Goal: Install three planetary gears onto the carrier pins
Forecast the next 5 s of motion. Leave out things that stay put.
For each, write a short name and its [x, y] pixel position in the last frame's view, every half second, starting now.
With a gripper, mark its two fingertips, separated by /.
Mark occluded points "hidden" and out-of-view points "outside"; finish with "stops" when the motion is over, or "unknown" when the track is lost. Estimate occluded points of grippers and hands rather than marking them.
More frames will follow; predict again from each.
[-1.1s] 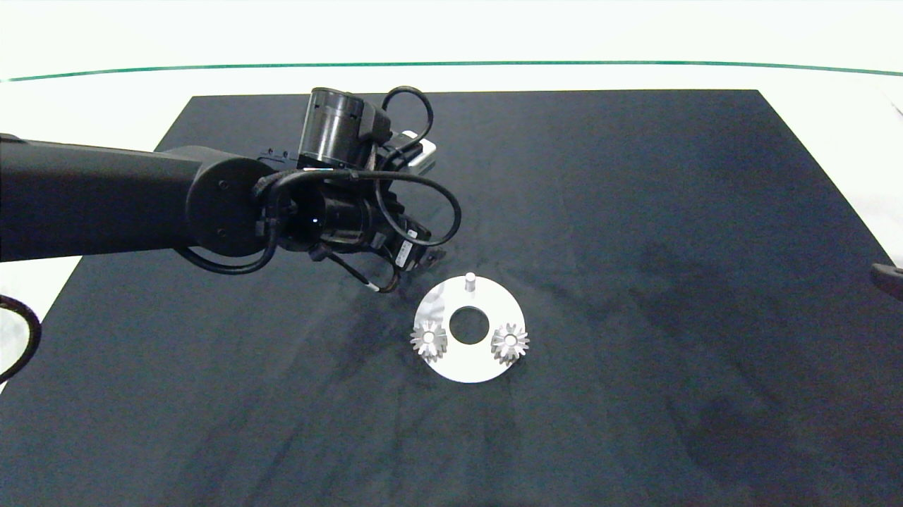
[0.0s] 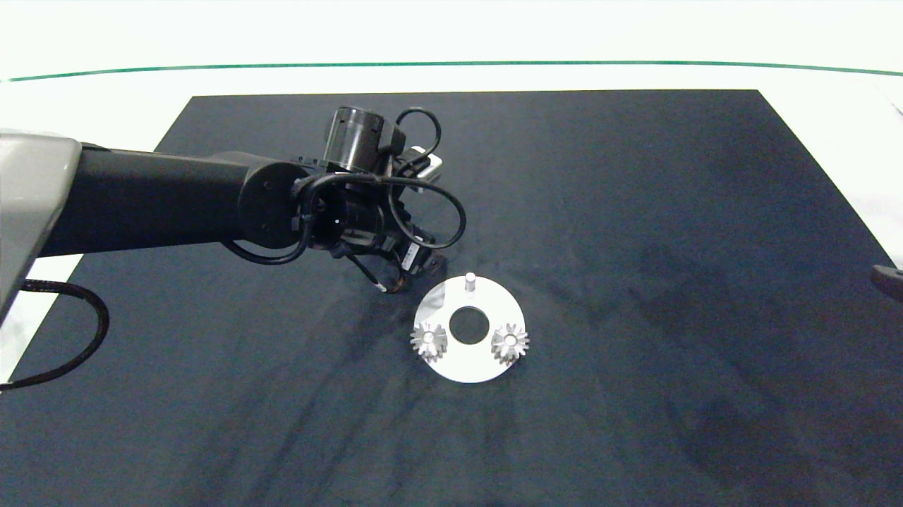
small silver gear: hidden hidden hidden [413, 245] [413, 240] [413, 235] [445, 245] [469, 255] [458, 258] [463, 266] [466, 271]
robot's left gripper: [389, 221]/[439, 257] [394, 226]/[436, 256] [399, 228]/[433, 252] [402, 233]/[428, 252] [406, 236]/[425, 250] [407, 238]/[417, 245] [441, 235]/[451, 242] [465, 252]/[475, 260] [448, 258]/[457, 266] [458, 261]/[467, 270] [461, 266]/[470, 275]

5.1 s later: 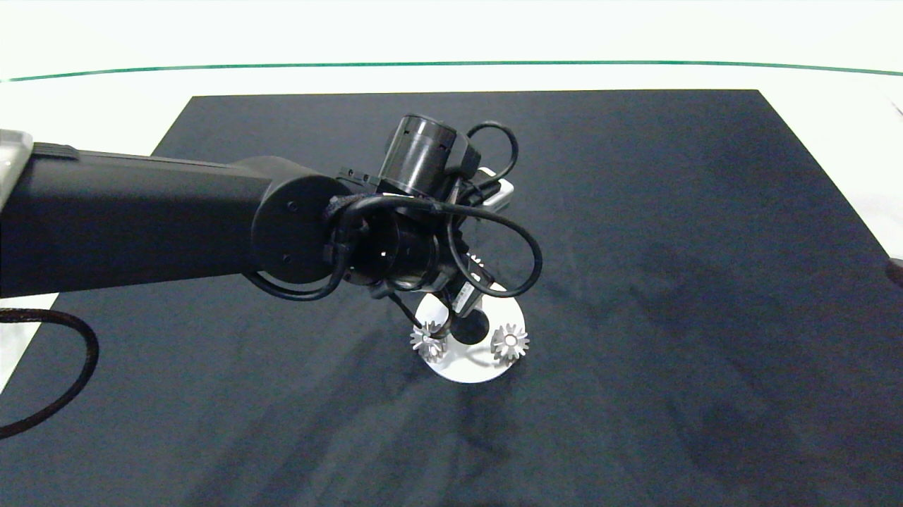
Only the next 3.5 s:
robot's left gripper: [461, 267]/[470, 275] [464, 266]/[473, 274] [464, 267]/[473, 275] [464, 268]/[473, 276] [442, 248]/[496, 298] [417, 237]/[473, 286] [273, 237]/[340, 279] [69, 254]/[178, 282]
robot's right gripper: [899, 257]/outside [900, 255]/outside [900, 256]/outside [900, 256]/outside [900, 256]/outside [898, 256]/outside [880, 275]/outside outside

